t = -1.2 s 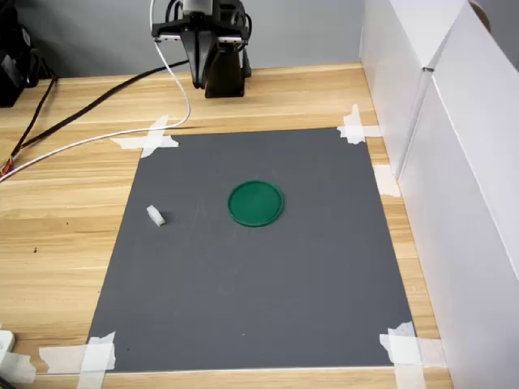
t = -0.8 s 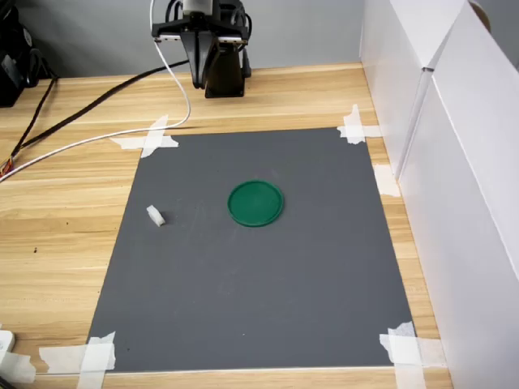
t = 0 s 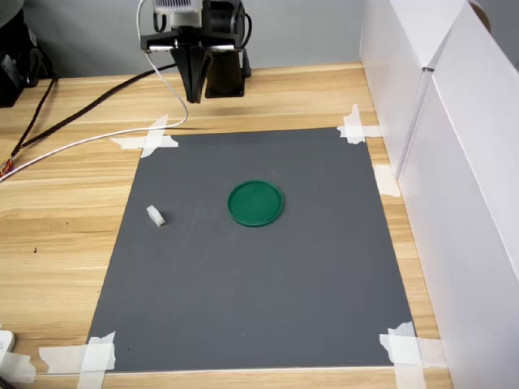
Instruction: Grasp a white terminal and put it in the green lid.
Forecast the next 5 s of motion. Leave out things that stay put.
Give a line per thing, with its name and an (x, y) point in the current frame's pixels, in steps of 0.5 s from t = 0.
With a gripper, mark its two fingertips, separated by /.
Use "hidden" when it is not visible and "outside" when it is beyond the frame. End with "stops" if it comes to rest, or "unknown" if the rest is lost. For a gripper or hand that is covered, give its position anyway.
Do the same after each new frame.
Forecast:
gripper: (197, 105)/(197, 105) (178, 118)/(178, 118) (166, 121)/(166, 121) (144, 122)/(144, 122) (136, 138)/(130, 141) (147, 143)/(96, 166) (157, 152)/(109, 179) (169, 178)/(124, 206) (170, 189)/(128, 219) (168, 193)/(133, 225) (173, 198)/(139, 228)

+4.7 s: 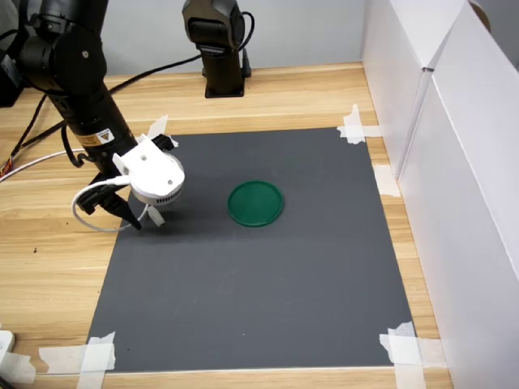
white terminal: (156, 216) (156, 216) (151, 211) (148, 198) (185, 170) (238, 163) (248, 181) (250, 193) stops
gripper: (171, 195)/(137, 226) (173, 199)/(139, 228) (158, 211)/(153, 215) (149, 192)/(143, 196) (193, 159)/(187, 163) (248, 152)/(244, 156) (248, 174)/(244, 178) (251, 185)/(245, 192) (257, 182)/(242, 198) (261, 131)/(250, 134) outside

